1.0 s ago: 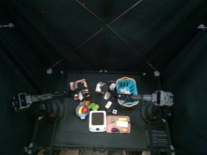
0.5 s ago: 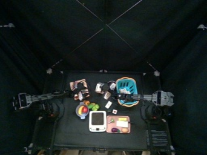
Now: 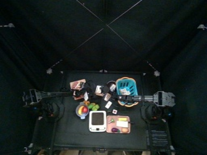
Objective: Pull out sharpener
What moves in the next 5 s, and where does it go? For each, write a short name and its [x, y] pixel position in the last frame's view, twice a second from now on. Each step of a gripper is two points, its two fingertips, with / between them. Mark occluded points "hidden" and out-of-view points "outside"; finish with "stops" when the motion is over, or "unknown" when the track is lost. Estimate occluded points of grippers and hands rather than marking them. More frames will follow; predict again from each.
robot's left gripper: [95, 92]/[97, 97] [99, 90]/[100, 92] stops
robot's right gripper: [101, 90]/[102, 87] [101, 91]/[102, 88] [100, 91]/[101, 88] [99, 91]/[101, 88] [97, 92]/[99, 89] [97, 92]/[99, 89] [97, 93]/[99, 90] [97, 95]/[99, 92] [97, 96]/[98, 93] [97, 97]/[99, 94] [94, 99]/[96, 96]

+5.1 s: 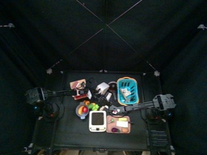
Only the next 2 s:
white pencil sharpener: [102, 89] [97, 97] [99, 93] stops
robot's left gripper: [99, 91]/[100, 93] [96, 90]/[97, 92] [93, 93]/[94, 95] [98, 94]/[99, 96] [99, 94]/[100, 96]
robot's right gripper: [94, 100]/[96, 96] [92, 97]/[94, 93] [93, 97]/[95, 93] [92, 97]/[94, 93] [91, 96]/[93, 93]

